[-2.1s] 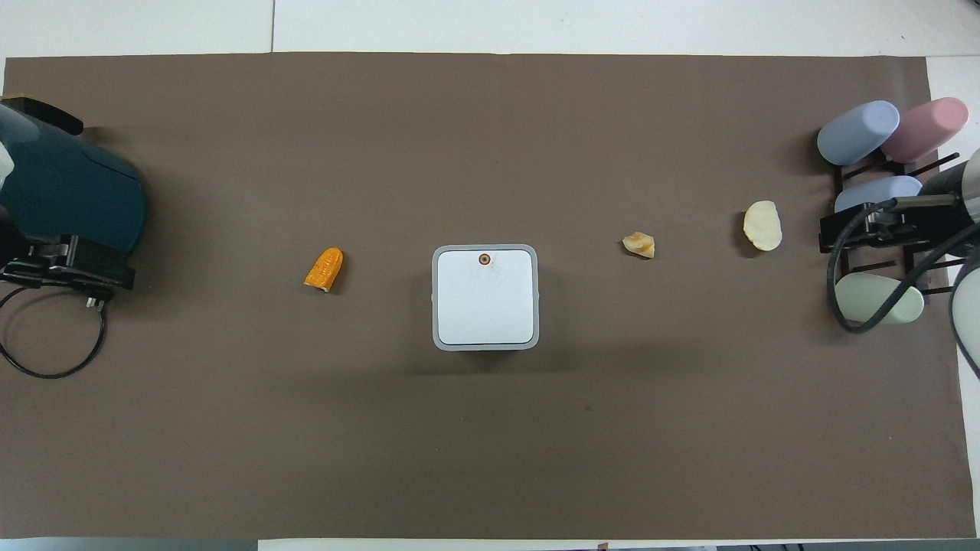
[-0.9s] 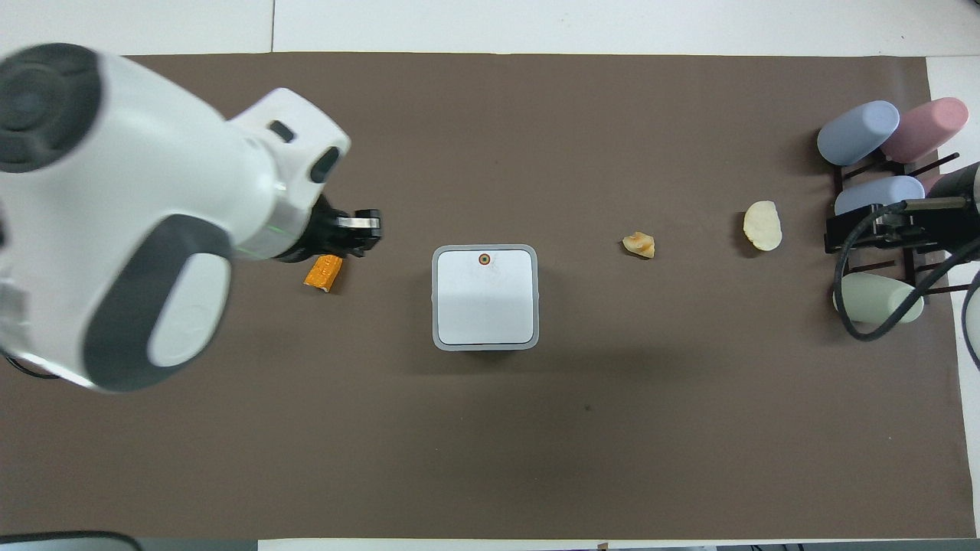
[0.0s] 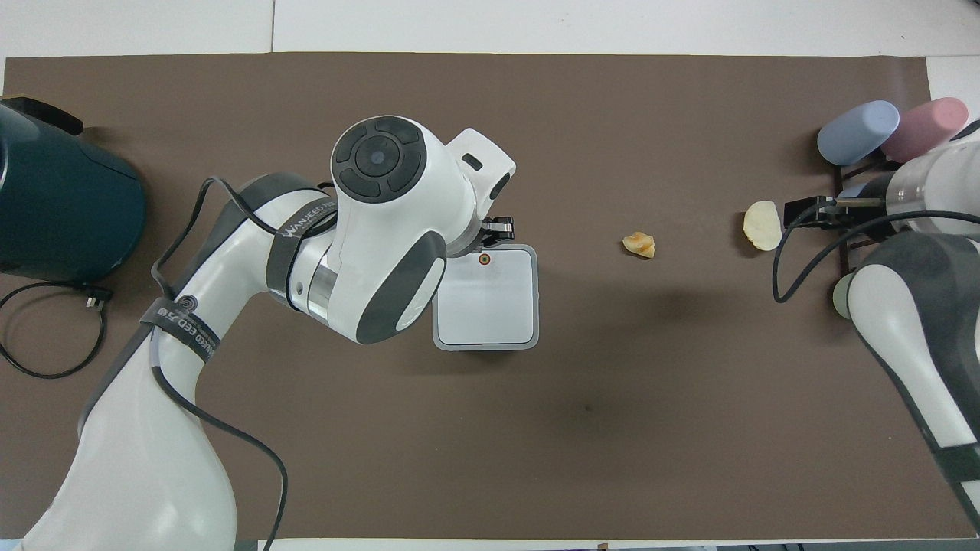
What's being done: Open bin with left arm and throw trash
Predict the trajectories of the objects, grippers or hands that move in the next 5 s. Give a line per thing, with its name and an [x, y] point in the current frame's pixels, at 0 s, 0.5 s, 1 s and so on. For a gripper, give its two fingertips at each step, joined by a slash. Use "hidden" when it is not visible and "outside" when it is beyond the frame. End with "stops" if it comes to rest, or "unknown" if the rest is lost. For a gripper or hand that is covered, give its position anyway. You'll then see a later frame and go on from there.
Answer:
white bin lid: [485, 297] [485, 297] [485, 297] [485, 297] [485, 298] [485, 334] stops
pale potato chip: [763, 225] [763, 225] [763, 225] [763, 225] [762, 222] [746, 216] [652, 235] [520, 265] [503, 266] [490, 274] [478, 287]
robot's left gripper: [473, 248]/[472, 248] [479, 255]/[479, 255] [483, 259]/[482, 259] [483, 260]/[483, 260] [479, 261]/[478, 261] [400, 257]/[400, 257] [276, 250]/[255, 248] [317, 263]/[262, 247] [329, 259]/[280, 241] [337, 266]/[290, 248] [326, 263]/[309, 257]
robot's right gripper: [842, 219]/[775, 216] [792, 214]/[736, 216] [791, 217]/[738, 225] [780, 219]/[736, 226] [763, 214]/[751, 216] [750, 212]/[744, 213] [590, 245]/[584, 245] [514, 266]/[508, 265] [531, 271]/[492, 262] [544, 276]/[484, 262] [650, 216]/[590, 217]

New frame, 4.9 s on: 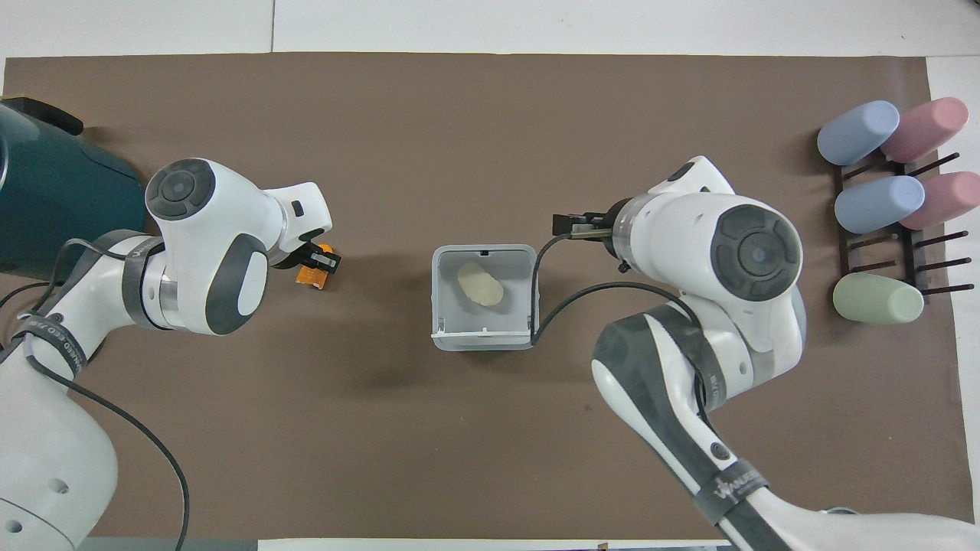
orange corn piece: [317, 268] [323, 244] [452, 251] [474, 280] [478, 291] [510, 276] stops
small tan food scrap: hidden [639, 245] [642, 247] [649, 261] [652, 267] [652, 249] [552, 264] [488, 272] [472, 270] stops
robot's left gripper: [328, 264]/[307, 256] [329, 229]/[309, 226] [463, 238]/[441, 235] [487, 268]/[467, 264] [499, 275]/[454, 265] [407, 198]/[346, 201] [201, 198]/[133, 202] [128, 271]/[43, 268] [124, 264]/[38, 260] [121, 260]/[34, 259] [118, 251]/[30, 251]
robot's right gripper: [629, 225]/[569, 224] [682, 198]/[628, 213] [659, 217]/[614, 235] [638, 235]/[629, 239] [643, 246]/[643, 246] [636, 225]/[635, 225] [520, 246]/[520, 246] [497, 260]/[482, 253] [562, 256]/[504, 234] [692, 216]/[630, 203] [777, 210]/[711, 201]

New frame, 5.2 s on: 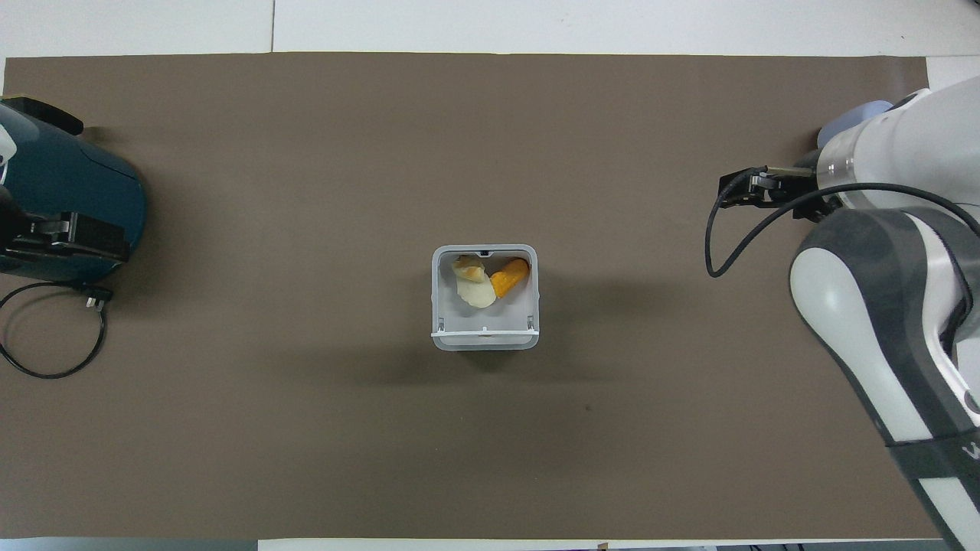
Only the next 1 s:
robot's right gripper: [801, 211]/[733, 202] [870, 211]/[792, 204] [867, 222]/[787, 217]

